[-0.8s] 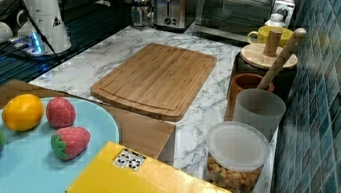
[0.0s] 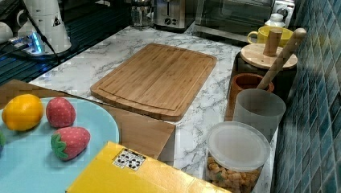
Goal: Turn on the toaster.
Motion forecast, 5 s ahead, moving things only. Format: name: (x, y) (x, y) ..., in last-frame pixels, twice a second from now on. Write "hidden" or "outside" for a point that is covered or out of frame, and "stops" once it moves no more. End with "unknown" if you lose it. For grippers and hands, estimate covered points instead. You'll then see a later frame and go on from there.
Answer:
toaster lever: hidden hidden hidden hidden hidden hidden hidden (167, 2) (167, 9) (167, 12) (167, 13)

